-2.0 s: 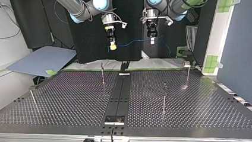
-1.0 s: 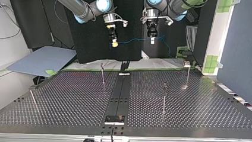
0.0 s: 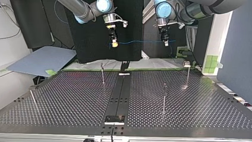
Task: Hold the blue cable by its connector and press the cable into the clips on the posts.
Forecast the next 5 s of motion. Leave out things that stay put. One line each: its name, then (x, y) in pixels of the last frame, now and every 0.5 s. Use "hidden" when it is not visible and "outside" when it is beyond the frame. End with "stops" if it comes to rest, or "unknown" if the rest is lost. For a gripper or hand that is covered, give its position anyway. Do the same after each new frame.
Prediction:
blue cable: (150, 42) (150, 39) (149, 38) (150, 38) (152, 48) (153, 49) (155, 53) (156, 58) (158, 62) (159, 66) (160, 70)
robot's left gripper: (167, 45) (167, 45) (166, 44) (166, 45) (165, 52) (164, 53) (166, 58) (169, 64) (172, 67) (174, 73) (172, 76)
robot's right gripper: (115, 44) (115, 47) (114, 51) (115, 54) (116, 56) (119, 57) (122, 61) (122, 65) (125, 68) (125, 74) (126, 77)

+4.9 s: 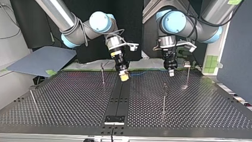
blue cable: (160, 69) (161, 73) (162, 77) (164, 81) (165, 85) (165, 87) (166, 89) stops
robot's left gripper: (172, 75) (171, 79) (172, 83) (175, 88) (176, 90) (179, 94) (178, 97) (180, 101) (181, 100) (181, 100) (179, 96)
robot's right gripper: (126, 76) (126, 80) (126, 82) (128, 85) (127, 87) (126, 88) (125, 92) (123, 96) stops

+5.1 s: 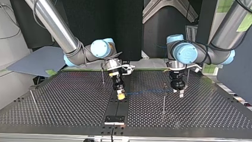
robot's left gripper: (179, 94) (176, 85) (175, 83) (171, 80) (167, 78) (167, 78) (167, 80) (165, 78) (160, 76) (157, 78) (153, 86)

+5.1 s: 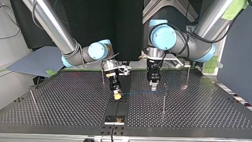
blue cable: (162, 90) (162, 90) (162, 90) (162, 90) (161, 91) (161, 91) (159, 91) (157, 90) (155, 88) (153, 86) (151, 83)
robot's left gripper: (153, 87) (155, 92) (154, 95) (154, 98) (155, 99) (153, 99) (151, 101) (145, 96) (136, 84) (134, 79) (130, 75)
robot's right gripper: (119, 95) (119, 95) (119, 94) (120, 94) (120, 94) (120, 94) (117, 92) (112, 85) (108, 79) (105, 75) (99, 72)

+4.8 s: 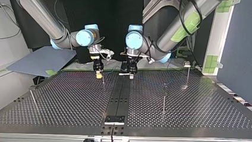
blue cable: (152, 84) (151, 81) (149, 79) (148, 77) (148, 72) (148, 70) (147, 70) (147, 69) (146, 69) (145, 70) (144, 71)
robot's left gripper: (132, 78) (126, 71) (120, 68) (120, 64) (121, 60) (121, 59) (119, 57) (117, 58) (115, 60) (112, 63) (111, 65)
robot's right gripper: (100, 74) (99, 68) (96, 62) (94, 60) (95, 58) (93, 59) (94, 58) (93, 60) (90, 62) (88, 64) (87, 65)

